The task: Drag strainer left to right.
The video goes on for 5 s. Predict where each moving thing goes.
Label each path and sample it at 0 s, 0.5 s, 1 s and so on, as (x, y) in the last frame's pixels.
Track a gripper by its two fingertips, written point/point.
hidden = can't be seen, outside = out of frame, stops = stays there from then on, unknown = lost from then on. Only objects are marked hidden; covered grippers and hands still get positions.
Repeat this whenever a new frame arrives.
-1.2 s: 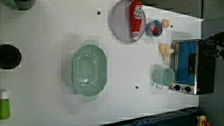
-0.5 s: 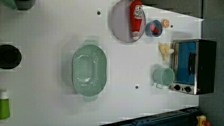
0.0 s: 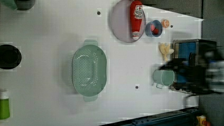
green oval strainer: (90, 70) (90, 70) (90, 70) (91, 70) (92, 70) (94, 69) (103, 68) (115, 67) (128, 66) (138, 66) (146, 67)
black robot gripper: (157, 69)/(170, 87) (109, 74)/(120, 93) (89, 65)/(94, 84) (92, 62)/(95, 80) (96, 62)/(99, 79) (97, 61)/(99, 77) (105, 59)/(106, 75) (118, 59)/(118, 74) (131, 59)/(131, 73) (140, 58)/(140, 72) (146, 59)/(147, 73)

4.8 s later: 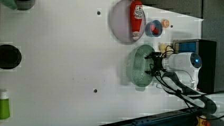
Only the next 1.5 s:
green oval strainer: (143, 66) (148, 68) stops
black robot gripper: (144, 58)/(145, 72) (148, 61)/(149, 74) (150, 60)/(154, 75) (168, 60)/(174, 77)

